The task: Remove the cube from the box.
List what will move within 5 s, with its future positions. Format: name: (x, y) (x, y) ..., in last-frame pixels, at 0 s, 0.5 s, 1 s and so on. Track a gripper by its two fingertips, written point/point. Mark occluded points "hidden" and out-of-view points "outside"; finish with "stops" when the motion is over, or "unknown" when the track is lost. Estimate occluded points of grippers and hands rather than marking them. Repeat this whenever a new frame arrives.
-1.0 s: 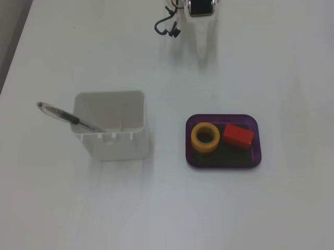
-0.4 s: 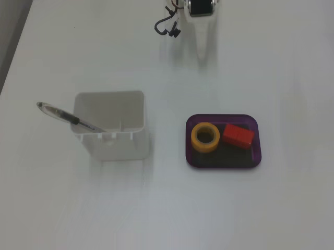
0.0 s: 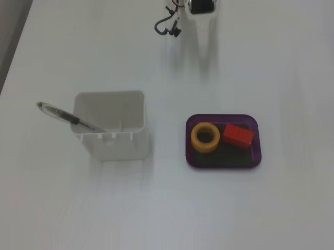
red block: (239, 136) (239, 136) (239, 136) (239, 136) (235, 133) (235, 131) (234, 131) (235, 132) (236, 130) (249, 117) (244, 92)
gripper: (204, 54)/(204, 54) (252, 57)/(254, 59) (270, 109)/(273, 121) (239, 135)/(237, 149) (237, 130)/(235, 144) (237, 125)/(236, 139) (241, 124)/(240, 138) (241, 124)/(240, 138) (238, 126)/(238, 133) (257, 123)/(257, 127) (249, 95)/(249, 99)

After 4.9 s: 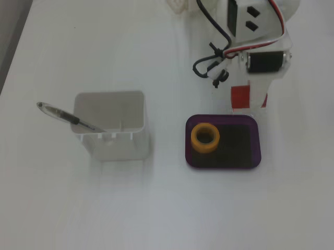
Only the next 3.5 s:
red block: (249, 97) (224, 75) (212, 68) (211, 72) stops
gripper: (254, 106)/(254, 110) (224, 74)/(224, 78) (214, 70)/(214, 73) (215, 72)/(216, 79) (222, 56)/(225, 64) (194, 49)/(195, 48) (194, 51)/(194, 52) (193, 54)/(193, 54)

